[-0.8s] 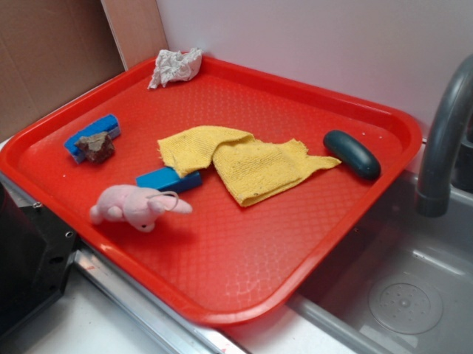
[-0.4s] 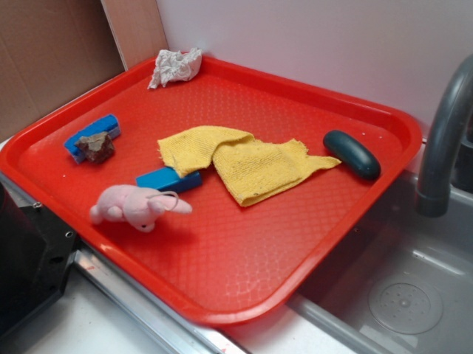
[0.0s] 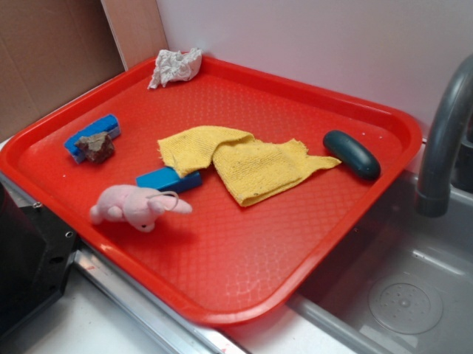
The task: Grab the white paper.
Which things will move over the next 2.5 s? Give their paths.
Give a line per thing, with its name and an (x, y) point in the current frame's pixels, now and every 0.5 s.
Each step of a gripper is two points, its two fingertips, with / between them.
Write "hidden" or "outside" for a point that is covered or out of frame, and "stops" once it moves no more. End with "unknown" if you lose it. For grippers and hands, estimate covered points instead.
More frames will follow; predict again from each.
crumpled white paper: (175, 67) (175, 67) (175, 67) (172, 71) (169, 75) (167, 78)
robot's right gripper: outside outside/(78, 7) (112, 21)/(138, 37) (156, 45)/(183, 61) (176, 61)/(199, 77) (183, 73)/(194, 81)

